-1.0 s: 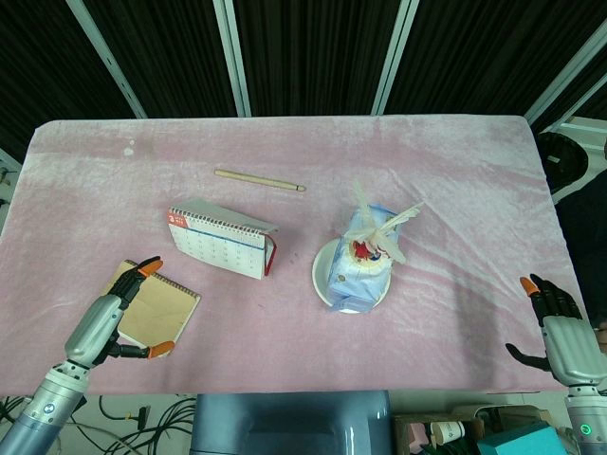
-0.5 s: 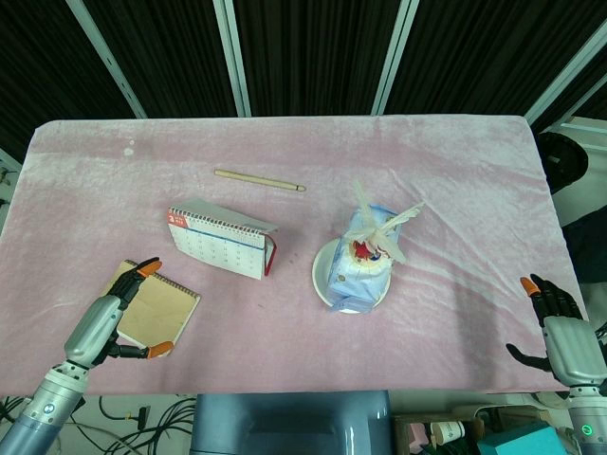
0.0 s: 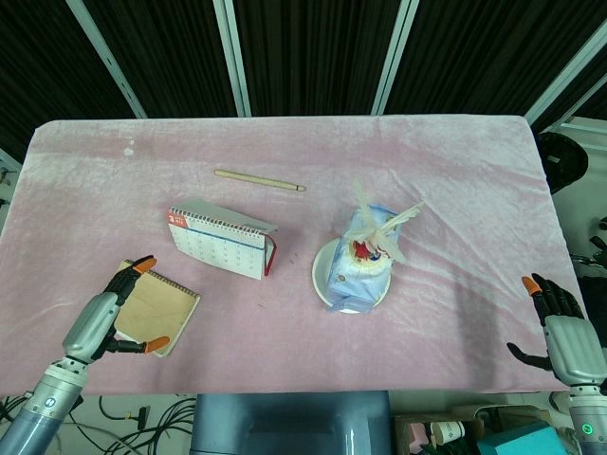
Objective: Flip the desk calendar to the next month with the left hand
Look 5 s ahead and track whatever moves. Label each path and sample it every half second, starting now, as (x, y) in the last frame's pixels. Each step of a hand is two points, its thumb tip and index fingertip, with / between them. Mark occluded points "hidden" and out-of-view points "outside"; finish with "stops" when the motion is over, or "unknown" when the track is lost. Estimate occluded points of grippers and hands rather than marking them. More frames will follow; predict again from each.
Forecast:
left robot hand: (169, 339)/(156, 260) (154, 322)/(136, 249) (140, 300)/(113, 242) (165, 294)/(142, 242) (186, 299)/(167, 246) (199, 301)/(182, 249) (201, 298)/(184, 248) (202, 295)/(184, 243) (214, 299)/(195, 245) (228, 299)/(212, 239) (234, 283)/(233, 219)

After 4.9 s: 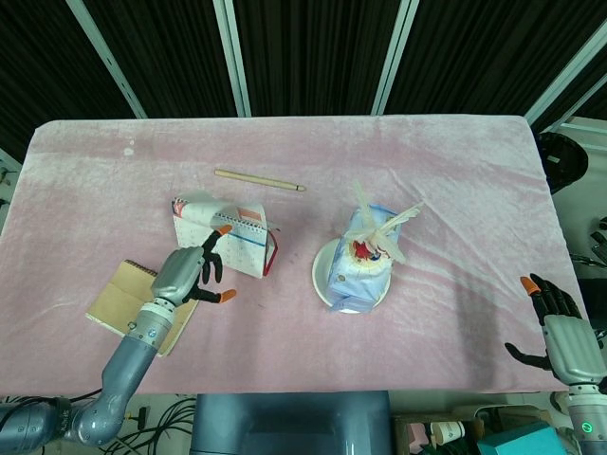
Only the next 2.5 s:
spiral desk calendar: (223, 233) (220, 220) (228, 209) (228, 224) (228, 217) (228, 217)
left robot hand: (235, 292)/(231, 227) (228, 249)/(240, 191) (204, 242)/(225, 179) (183, 250)/(202, 187) (173, 244)/(186, 177) (124, 267)/(128, 198)

